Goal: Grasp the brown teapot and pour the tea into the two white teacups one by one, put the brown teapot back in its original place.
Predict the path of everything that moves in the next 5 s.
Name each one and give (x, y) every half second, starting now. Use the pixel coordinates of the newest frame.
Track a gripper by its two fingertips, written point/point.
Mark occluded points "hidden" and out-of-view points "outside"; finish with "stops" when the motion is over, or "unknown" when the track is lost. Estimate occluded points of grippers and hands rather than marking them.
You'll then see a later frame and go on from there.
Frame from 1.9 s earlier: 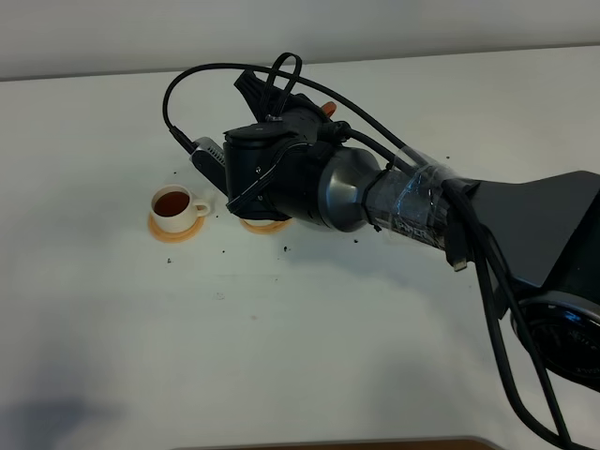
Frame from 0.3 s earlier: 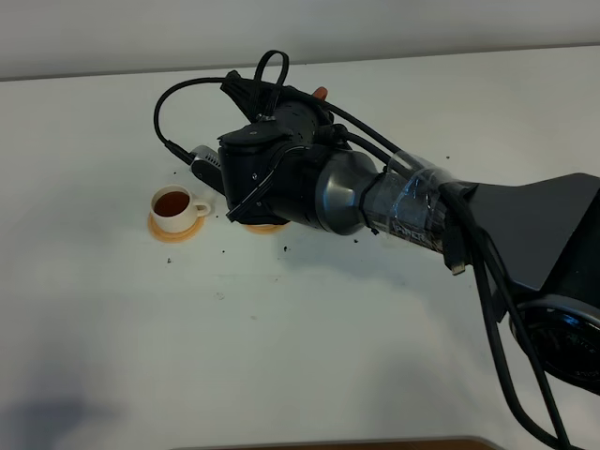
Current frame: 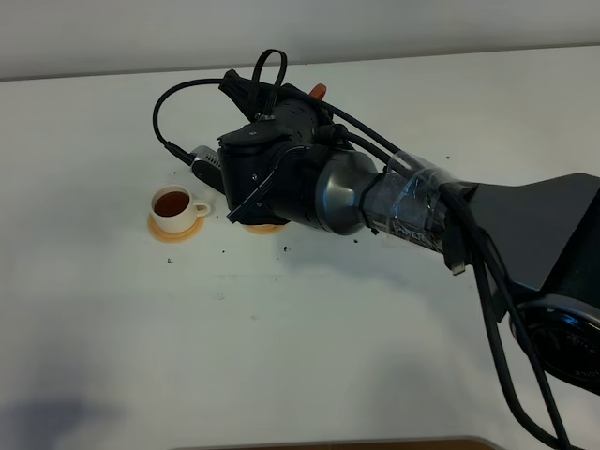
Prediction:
brown teapot: (291, 130) (287, 128) (284, 125) (284, 125) (283, 125) (283, 128) (285, 133) (292, 144) (308, 166) (306, 172) (313, 121)
black robot gripper: (314, 107)/(307, 98) (307, 102)/(299, 95) (301, 98)/(292, 91) (300, 97)/(292, 90) (299, 96)/(291, 90) (303, 101)/(295, 95) (309, 110)/(302, 102) (322, 126)/(316, 117) (345, 156)/(344, 146) (348, 174)/(351, 164) (346, 144)/(354, 137)

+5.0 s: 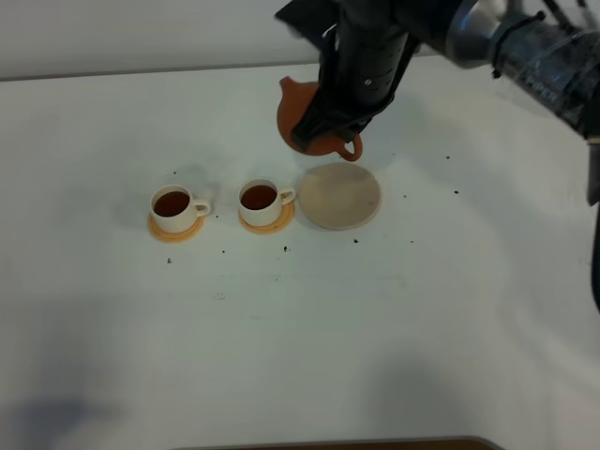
brown teapot: (314, 117) (336, 161) (331, 165) (336, 182) stops
black robot gripper: (346, 142)/(354, 135) (364, 183)/(374, 177) (357, 190)/(367, 185) (359, 204)/(369, 199) (360, 204)/(370, 199) (361, 204)/(371, 199) (369, 200)/(386, 190) (379, 195)/(404, 180) (389, 191)/(422, 169) (471, 224)/(502, 202) (565, 292)/(591, 270)

